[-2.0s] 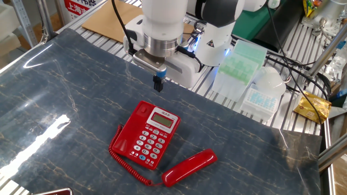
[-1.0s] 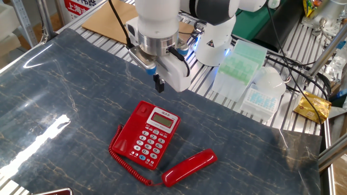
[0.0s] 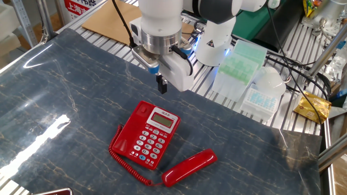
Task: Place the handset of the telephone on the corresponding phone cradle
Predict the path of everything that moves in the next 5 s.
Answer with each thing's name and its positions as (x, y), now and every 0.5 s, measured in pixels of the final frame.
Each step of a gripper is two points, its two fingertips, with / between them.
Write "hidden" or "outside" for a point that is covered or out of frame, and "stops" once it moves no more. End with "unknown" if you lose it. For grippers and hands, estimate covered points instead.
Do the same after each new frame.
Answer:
gripper: (163, 92)/(163, 92) (163, 92)/(163, 92) (162, 92)/(162, 92) (162, 91)/(162, 91) (163, 92)/(163, 92) (165, 92)/(165, 92) (182, 96)/(182, 96) (203, 108)/(203, 108) (205, 119)/(205, 119) stops

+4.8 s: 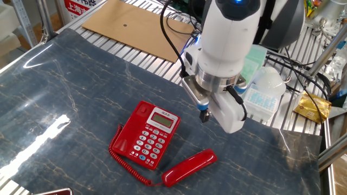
gripper: (203, 120)/(203, 120) (205, 120)/(205, 120) (206, 121)/(206, 121) (204, 128)/(204, 128) (202, 140)/(202, 140) (199, 147)/(199, 147) (198, 154)/(198, 154) (196, 158)/(196, 158) (194, 162)/(194, 162) stops

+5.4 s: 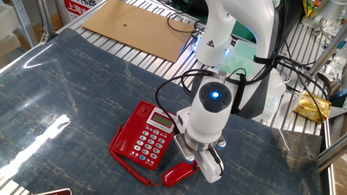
red telephone handset: (189, 167) (189, 167) (189, 167) (189, 167) (189, 168) (189, 168) (189, 168) (189, 168) (189, 168) (190, 162) (187, 157)
gripper: (192, 163)/(192, 163) (192, 163)/(192, 163) (186, 153)/(198, 174) (186, 155)/(198, 177) (186, 157)/(198, 179) (185, 157)/(198, 179) (185, 157)/(198, 179) (185, 157)/(198, 179) (185, 157)/(198, 179) (189, 158)/(195, 169) (187, 152)/(195, 163)

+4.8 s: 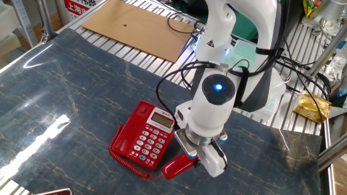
red telephone handset: (190, 159) (184, 155) (177, 154) (172, 153) (164, 151) (164, 150) (165, 149) (164, 149) (162, 148) (152, 144) (146, 140)
gripper: (189, 154)/(196, 165) (183, 149)/(192, 160) (177, 147)/(187, 156) (171, 146)/(181, 155) (162, 144)/(172, 152) (162, 144)/(172, 153) (163, 143)/(171, 154) (162, 143)/(170, 154) (161, 142)/(168, 153) (155, 140)/(163, 150) (141, 134)/(151, 142)

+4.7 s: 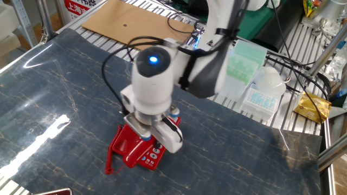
red telephone handset: (150, 143) (144, 138) (138, 134) (134, 130) (132, 126) (132, 124) (132, 123) (133, 122) (133, 123) (133, 124) (133, 126)
gripper: (149, 137)/(158, 147) (139, 133)/(150, 141) (134, 131)/(145, 137) (131, 127)/(142, 133) (128, 123)/(139, 128) (128, 121)/(139, 126) stops

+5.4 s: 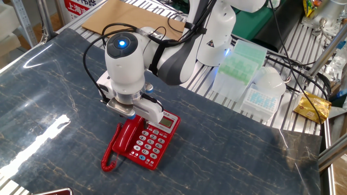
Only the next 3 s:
gripper: (130, 119)/(140, 125) (127, 117)/(148, 129) (131, 120)/(151, 134) (134, 129)/(153, 144) (135, 131)/(154, 146) (136, 136)/(154, 151) (140, 129)/(158, 145)

